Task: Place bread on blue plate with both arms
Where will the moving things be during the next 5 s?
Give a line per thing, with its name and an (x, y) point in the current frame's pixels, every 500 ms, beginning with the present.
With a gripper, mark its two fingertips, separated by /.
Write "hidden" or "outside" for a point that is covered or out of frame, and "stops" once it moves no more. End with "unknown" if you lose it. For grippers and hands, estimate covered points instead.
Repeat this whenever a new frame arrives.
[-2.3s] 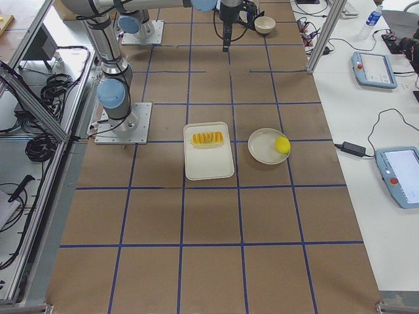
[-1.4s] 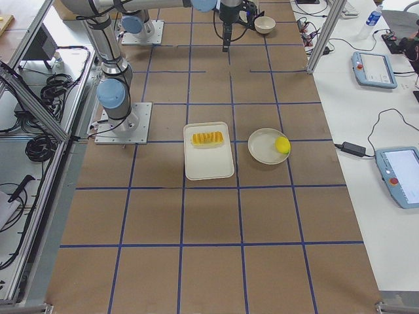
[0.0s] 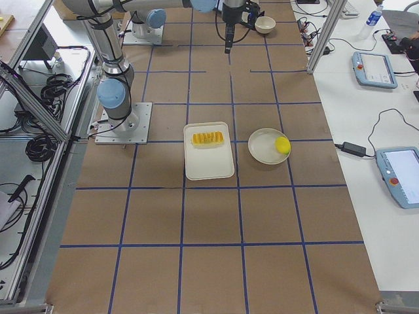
yellow ridged bread: (208, 138) (208, 138) (208, 138) (208, 138) (208, 138) (208, 138) (208, 138) (211, 136) (220, 122) (227, 105) (229, 86)
blue plate: hidden (221, 2) (221, 2) (221, 2) hidden hidden hidden hidden hidden (217, 16) (222, 37)
robot's left gripper: outside outside outside outside outside outside outside outside outside (222, 11)/(222, 12) (230, 38)/(230, 38)
robot's right gripper: (228, 40)/(227, 53) (232, 63)/(235, 76) (223, 104)/(226, 119) (211, 124)/(213, 138) (207, 129)/(208, 143) (204, 132)/(205, 145) (203, 138)/(204, 143) (208, 138)/(208, 140) (218, 126)/(218, 129) (226, 102)/(226, 104) (229, 76)/(229, 78)

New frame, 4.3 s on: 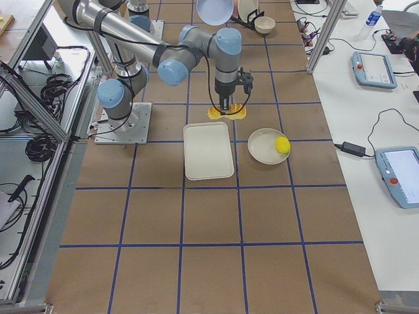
yellow ridged bread: (227, 112) (228, 93) (230, 73) (231, 57) (233, 59) (235, 61) (236, 65) (235, 66) stops
blue plate: (215, 9) (220, 30) (226, 50) (231, 68) stops
robot's left gripper: outside (227, 30)/(227, 31) (234, 49)/(234, 49) (236, 46)/(235, 48) (233, 17)/(232, 22) outside outside stops
robot's right gripper: (223, 112)/(224, 114) (229, 83)/(229, 85) (228, 64)/(228, 66) (227, 57)/(228, 59) (228, 59)/(228, 61) (231, 62)/(231, 63) (232, 66)/(233, 67) (232, 67)/(232, 68) (230, 65)/(231, 67) (229, 62)/(230, 68) (228, 58)/(231, 69)

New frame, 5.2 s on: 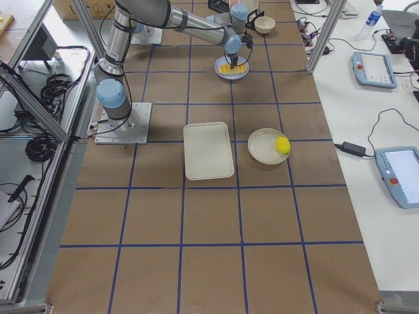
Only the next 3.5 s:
robot's right gripper: (229, 57)/(232, 68) (236, 47)/(238, 58) (251, 38)/(253, 49) (262, 40)/(261, 52) (252, 40)/(250, 52) (240, 33)/(238, 45) (222, 40)/(220, 52) (217, 42)/(215, 55)

